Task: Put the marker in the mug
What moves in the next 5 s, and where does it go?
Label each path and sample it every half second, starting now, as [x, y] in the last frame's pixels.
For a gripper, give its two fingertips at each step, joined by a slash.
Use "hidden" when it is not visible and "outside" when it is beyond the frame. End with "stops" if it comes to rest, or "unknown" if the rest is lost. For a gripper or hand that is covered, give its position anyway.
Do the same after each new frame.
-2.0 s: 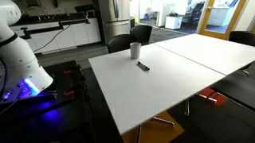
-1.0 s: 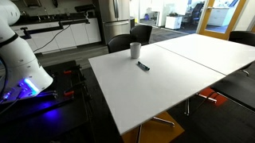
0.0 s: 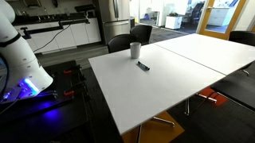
gripper: outside [140, 4]/[124, 10] [144, 17]/[130, 22] [144, 32]/[131, 35] [144, 34]/[131, 37] [144, 39]/[132, 42] [147, 47]/[135, 50] [147, 53]/[136, 57] [147, 59]/[137, 62] [147, 61]/[137, 64] [146, 64]/[137, 66]

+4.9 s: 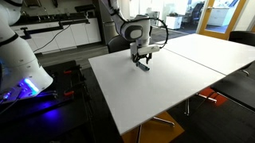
dark green marker: [143, 66] [142, 66] [144, 66] [147, 64] [150, 58] [148, 50] [146, 44] [144, 41] [142, 38] [140, 34] [138, 33]
gripper: [147, 63]/[137, 66] [143, 66]/[140, 67] [143, 66]/[141, 67] [149, 63]/[147, 64] [152, 58]/[150, 59] [149, 51]/[147, 51] [147, 44]/[145, 45] [145, 41]/[143, 41] [145, 37]/[143, 38] [142, 33]/[140, 34] [137, 30]/[135, 31]

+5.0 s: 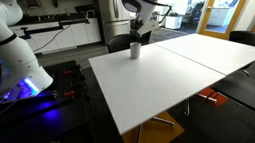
dark green marker: [138, 33] [135, 32] [133, 33] [132, 34] [133, 37] [134, 40] [134, 44] [135, 48] stops
gripper: [137, 30]/[135, 31] [134, 30]/[132, 31] [133, 31]/[131, 32] [132, 34]/[130, 34] [133, 36]/[131, 37] [135, 38]/[133, 38] [137, 37]/[132, 39] [141, 32]/[132, 35] [140, 28]/[130, 31] [138, 27]/[128, 29] [138, 27]/[126, 28]

